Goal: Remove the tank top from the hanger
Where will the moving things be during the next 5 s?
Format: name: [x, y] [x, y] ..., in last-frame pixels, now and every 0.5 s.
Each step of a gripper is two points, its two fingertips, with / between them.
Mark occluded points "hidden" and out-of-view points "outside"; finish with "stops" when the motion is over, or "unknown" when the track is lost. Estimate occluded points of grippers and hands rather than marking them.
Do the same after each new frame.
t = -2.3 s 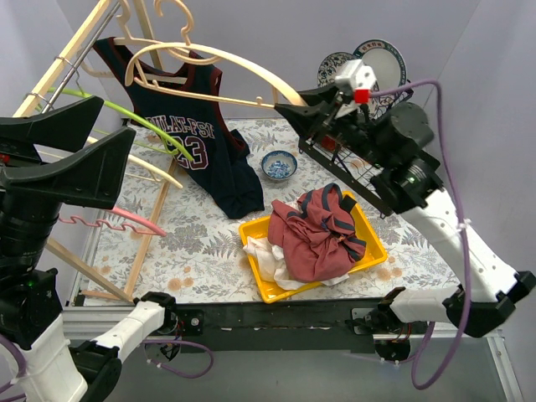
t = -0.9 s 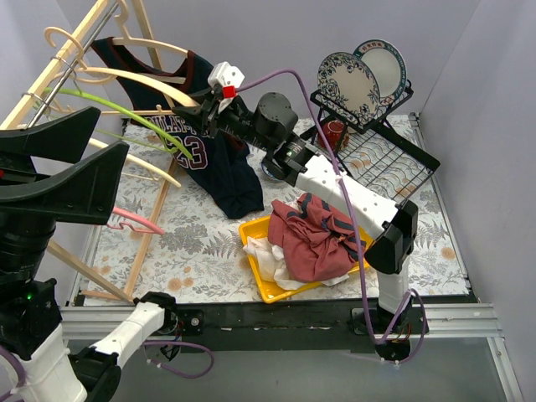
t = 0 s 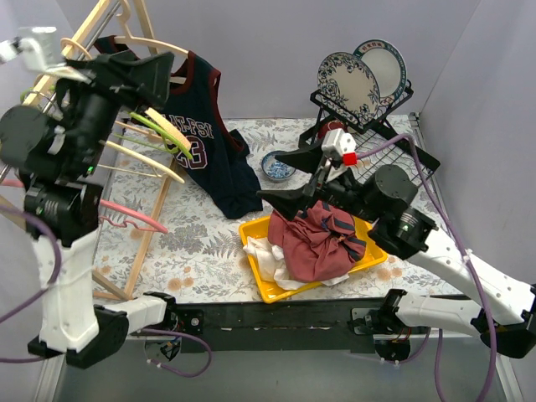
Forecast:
navy tank top with red trim: [191, 127] [191, 127] [191, 127] [191, 127] [191, 127] [191, 126] [192, 125] [191, 128] [191, 132] [189, 141] [188, 143]
beige plastic hanger with thick hook: [147, 57] [147, 57] [147, 57] [147, 57] [147, 57] [147, 55] [146, 54] [142, 58] [137, 65] [130, 72] [130, 72]
robot's left gripper: [134, 49]/[169, 49] [168, 62]/[200, 58] [136, 75]/[164, 82] [137, 93]/[159, 98] [121, 93]/[144, 99] [103, 91]/[127, 95] [84, 88]/[109, 91] [82, 87]/[107, 90] [81, 87]/[111, 88] [74, 86]/[107, 87] [74, 86]/[107, 87]
robot's right gripper: [257, 189]/[275, 156] [240, 108]/[268, 83] [214, 95]/[232, 72] [198, 87]/[212, 68] [195, 69]/[200, 64] [196, 65]/[197, 63] [197, 54]/[199, 52] [198, 49]/[200, 47] [191, 63]/[192, 61] [187, 95]/[192, 86] [186, 100]/[191, 91]

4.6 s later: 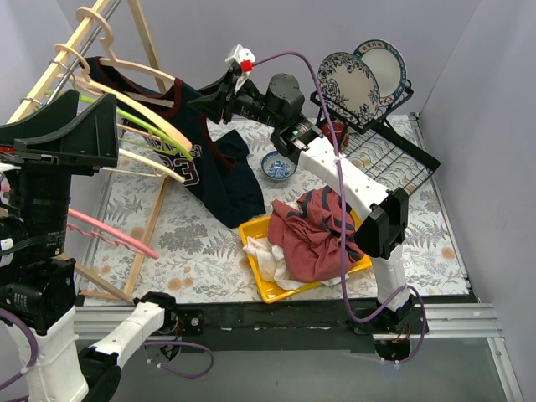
navy tank top with red trim: [188, 144] [188, 142] [188, 141] [188, 133] [189, 134] [191, 144] [193, 150] stops
beige plastic hanger with thick hook: [128, 75] [131, 71] [127, 71] [131, 69] [133, 73] [135, 86] [135, 93] [133, 91] stops
peach arched hanger: [121, 111] [124, 106] [119, 110] [123, 105] [123, 105] [126, 110] [128, 108] [124, 104] [123, 99] [125, 102] [125, 105]
robot's left gripper: [74, 86]/[107, 87] [75, 86]/[108, 88] [85, 86]/[117, 88] [89, 84]/[122, 85] [80, 75]/[118, 72] [118, 48]/[155, 40] [123, 53]/[157, 45] [123, 42]/[165, 36] [94, 35]/[131, 25] [110, 37]/[140, 30] [104, 28]/[135, 21]
robot's right gripper: [188, 103]/[193, 94] [185, 101]/[190, 92] [184, 89]/[185, 86] [186, 69]/[187, 67] [187, 77]/[189, 75] [196, 100]/[197, 98] [198, 101]/[199, 99] [195, 98]/[196, 96] [195, 100]/[196, 98] [193, 106]/[194, 103] [191, 107]/[193, 105]

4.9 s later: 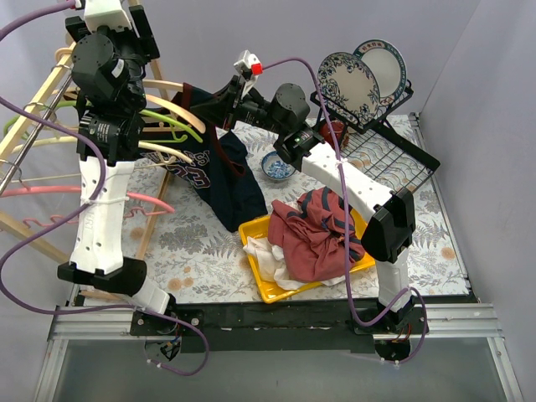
beige plastic hanger with thick hook: [130, 94] [129, 93] [128, 93] [130, 92] [132, 88] [135, 82] stops
peach arched hanger: [126, 105] [124, 105] [123, 106] [124, 103] [124, 97] [124, 90] stops
robot's left gripper: [103, 28]/[134, 22] [111, 37]/[142, 32] [109, 39]/[143, 35] [101, 42]/[142, 35] [85, 42]/[127, 33] [104, 32]/[144, 25] [127, 17]/[173, 13] [140, 25]/[181, 21] [153, 48]/[193, 43] [158, 59]/[187, 42] [167, 72]/[189, 49]
robot's right gripper: [191, 108]/[193, 105] [190, 107]/[192, 105] [190, 105]/[191, 103] [191, 102]/[192, 100] [194, 99]/[196, 97] [195, 84]/[197, 82] [196, 82]/[197, 80] [196, 84]/[197, 82] [204, 107]/[213, 95] [231, 134]/[242, 115] [237, 149]/[249, 129]

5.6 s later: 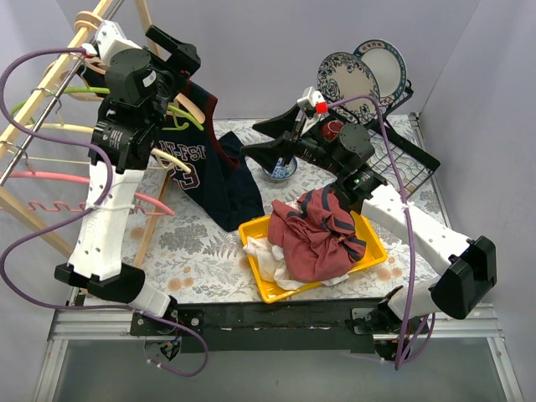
navy tank top with red trim: [192, 148] [192, 147] [192, 146] [192, 148] [192, 145] [190, 139] [187, 131] [194, 130] [203, 130] [208, 128] [220, 138]
beige plastic hanger with thick hook: [135, 82] [135, 81] [136, 80] [135, 82] [140, 78] [148, 71] [155, 64] [166, 58] [179, 58] [194, 60] [229, 77]
peach arched hanger: [124, 92] [120, 93] [116, 93] [110, 94] [115, 94] [122, 97] [127, 98] [127, 97] [127, 97] [128, 97] [132, 96]
robot's left gripper: [170, 72]/[191, 46] [163, 87]/[184, 59] [156, 74]/[175, 45] [159, 79]/[175, 54] [159, 70]/[170, 55] [162, 68]/[166, 62] [166, 59]/[168, 56] [182, 57]/[184, 54] [190, 58]/[193, 56] [207, 70]/[209, 69] [231, 100]/[233, 98]
robot's right gripper: [241, 147]/[253, 126] [245, 147]/[257, 125] [247, 146]/[260, 123] [248, 146]/[261, 123] [249, 145]/[262, 122] [249, 146]/[262, 123] [249, 147]/[262, 125] [257, 139]/[273, 117] [267, 133]/[285, 111] [266, 109]/[284, 92] [259, 64]/[282, 57]

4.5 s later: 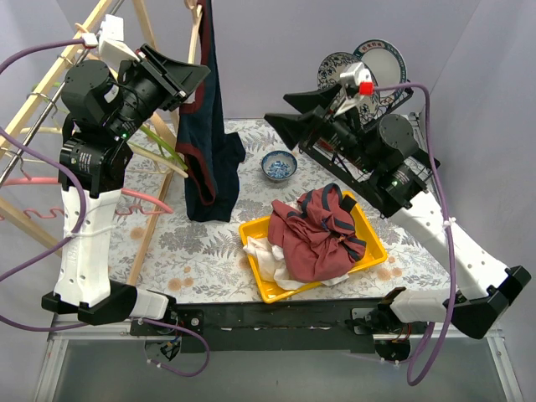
navy tank top with red trim: [207, 127] [220, 137] [222, 141] [224, 144] [224, 144] [233, 138] [243, 131] [249, 131] [252, 133] [260, 133] [270, 131]
beige plastic hanger with thick hook: [192, 59] [228, 77] [232, 82] [235, 85] [234, 85] [238, 87] [242, 89] [244, 91] [246, 93] [252, 96] [261, 103]
robot's left gripper: [205, 69]/[207, 67] [230, 98]/[232, 97] [231, 107]/[232, 107] [233, 111]/[235, 110] [233, 110]/[234, 109] [234, 113]/[235, 112] [228, 118]/[230, 118] [228, 118]/[230, 118] [215, 115]/[216, 115] [222, 131]/[223, 131] [228, 134]/[230, 136]
robot's right gripper: [266, 113]/[284, 95] [260, 64]/[284, 57] [253, 63]/[276, 59] [248, 65]/[271, 61] [247, 67]/[269, 64] [258, 54]/[258, 54] [293, 33]/[293, 33] [303, 35]/[303, 35] [302, 51]/[302, 51] [311, 38]/[311, 38] [300, 28]/[300, 28]

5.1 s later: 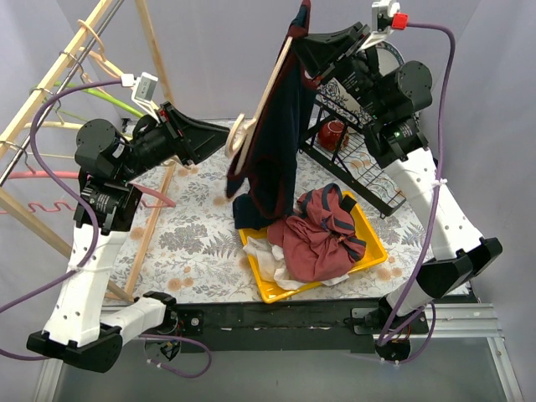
navy tank top with red trim: [272, 130] [272, 134] [272, 130] [273, 128] [274, 126] [273, 131] [273, 135] [278, 141] [283, 156] [282, 160] [321, 144]
beige plastic hanger with thick hook: [264, 105] [273, 104] [259, 101] [259, 104] [259, 107] [253, 109] [252, 108] [250, 100] [241, 71] [233, 47] [164, 40]
robot's left gripper: [230, 129]/[233, 131] [225, 125]/[237, 136] [216, 131]/[230, 158] [220, 114]/[227, 119] [212, 114]/[213, 115] [203, 115]/[203, 115] [198, 109]/[199, 109] [199, 102]/[199, 102] [189, 75]/[189, 75] [177, 51]/[178, 52] [62, 51]/[63, 51]
robot's right gripper: [290, 34]/[290, 34] [273, 33]/[273, 33] [272, 31]/[272, 31] [270, 34]/[270, 34] [293, 18]/[293, 18] [302, 41]/[302, 41] [324, 53]/[324, 53] [339, 67]/[339, 67] [323, 86]/[323, 86] [300, 77]/[300, 77] [365, 6]/[365, 6]

